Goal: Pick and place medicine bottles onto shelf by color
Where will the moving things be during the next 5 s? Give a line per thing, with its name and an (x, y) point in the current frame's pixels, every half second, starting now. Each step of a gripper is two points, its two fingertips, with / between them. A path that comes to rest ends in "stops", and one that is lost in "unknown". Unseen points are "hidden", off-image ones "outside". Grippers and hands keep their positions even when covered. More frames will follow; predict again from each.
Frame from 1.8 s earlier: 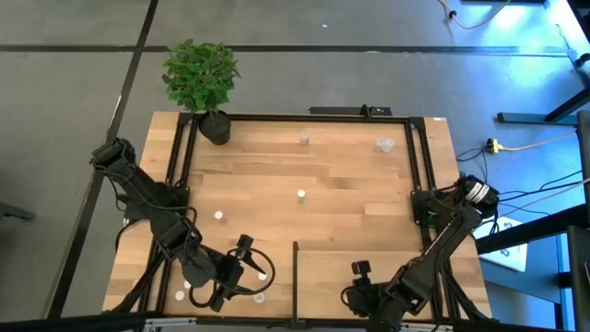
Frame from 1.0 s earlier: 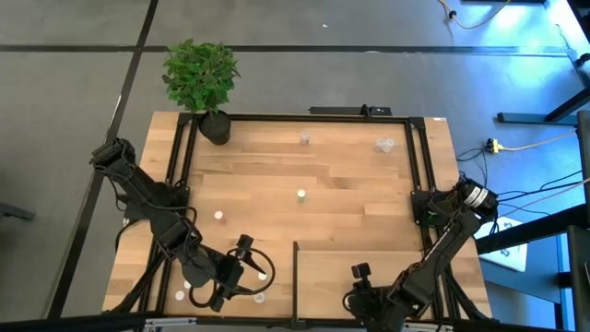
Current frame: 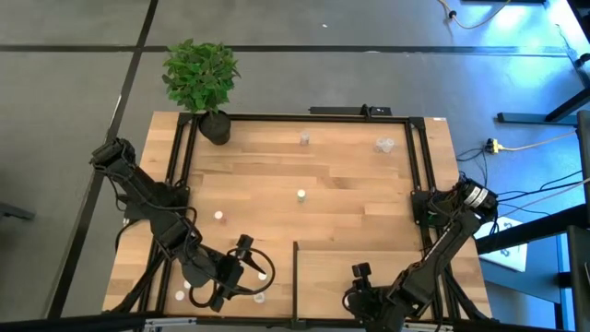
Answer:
robot's left gripper: (265, 275)/(257, 293) (265, 275)/(257, 293) (265, 275)/(257, 293) (265, 275)/(257, 293) (265, 275)/(257, 293) (265, 275)/(257, 293) (270, 229)/(271, 247) (270, 211)/(273, 228) stops
robot's right gripper: (349, 306)/(346, 293) (350, 307)/(347, 291) (344, 290)/(343, 274) (316, 228)/(316, 214) (310, 203)/(311, 191) (311, 203)/(311, 190) (311, 206)/(311, 193) (311, 208)/(309, 196) (307, 206)/(305, 194) (306, 206)/(305, 194) (306, 204)/(305, 185)

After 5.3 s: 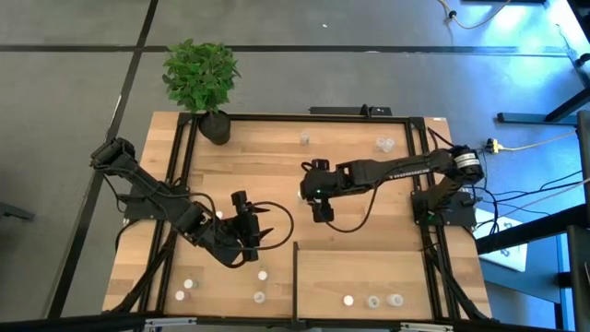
green medicine bottle with white cap: (301, 196) hidden hidden hidden hidden hidden hidden (327, 252) (325, 268) hidden hidden
robot's left gripper: (270, 211)/(273, 228) (270, 211)/(273, 228) (270, 211)/(273, 228) (270, 211)/(273, 228) (270, 211)/(273, 228) (270, 212)/(273, 228) (271, 212)/(274, 229) (277, 237)/(275, 255) (271, 254)/(268, 272) (268, 259)/(264, 277) (268, 259)/(264, 277)
robot's right gripper: (308, 203)/(307, 183) (304, 201)/(302, 183) (302, 202)/(299, 186) (300, 201)/(298, 193) (301, 201)/(300, 194) (309, 195)/(309, 188) (318, 220)/(317, 212) (326, 249)/(324, 240) (325, 272)/(322, 263) (323, 294)/(321, 285) (320, 307)/(318, 298)

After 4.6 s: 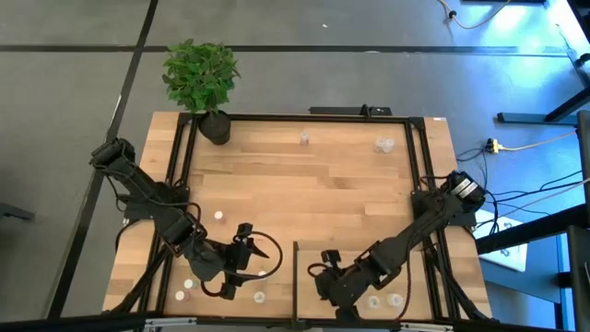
robot's right gripper: (322, 300)/(320, 291) (319, 308)/(317, 299) (319, 307)/(317, 298) (319, 307)/(317, 298) (321, 305)/(318, 296) (320, 309)/(317, 295) (320, 310)/(315, 293) (319, 294)/(316, 277) (323, 257)/(323, 241) (339, 214)/(343, 199) (343, 209)/(348, 195)

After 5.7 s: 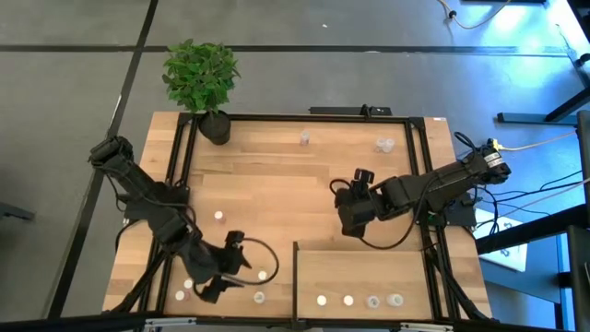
robot's left gripper: (250, 269)/(244, 286) (230, 276)/(226, 293) (216, 248)/(222, 261) (219, 240)/(229, 249) (214, 235)/(225, 242) (217, 237)/(228, 246) (219, 228)/(230, 237) (214, 227)/(226, 233) (213, 222)/(226, 227) (217, 218)/(229, 223) (218, 213)/(230, 218)
robot's right gripper: (342, 208)/(346, 194) (338, 209)/(342, 195) (336, 209)/(340, 195) (334, 210)/(338, 195) stops

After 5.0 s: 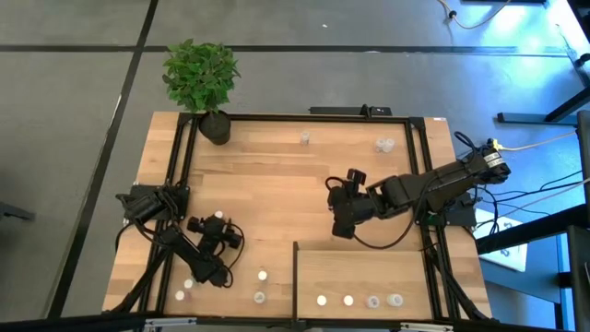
pink medicine bottle with white cap: (220, 218) (221, 218) (223, 217) (228, 217) (241, 208) (258, 194) (276, 194) (281, 196) stops
robot's left gripper: (218, 213)/(230, 218) (218, 211)/(227, 215) (223, 211)/(227, 213) (229, 211)/(233, 213) (237, 203)/(240, 206) (258, 189)/(261, 193) (283, 196)/(284, 200) (284, 200)/(284, 204) stops
robot's right gripper: (330, 209)/(334, 194) (329, 203)/(333, 189) (329, 202)/(333, 188) (329, 202)/(334, 188) (332, 201)/(336, 186) (340, 196)/(344, 181) (343, 201)/(344, 185) (313, 208)/(310, 192) (297, 206)/(294, 191) (287, 209)/(283, 194) (283, 207)/(279, 192)

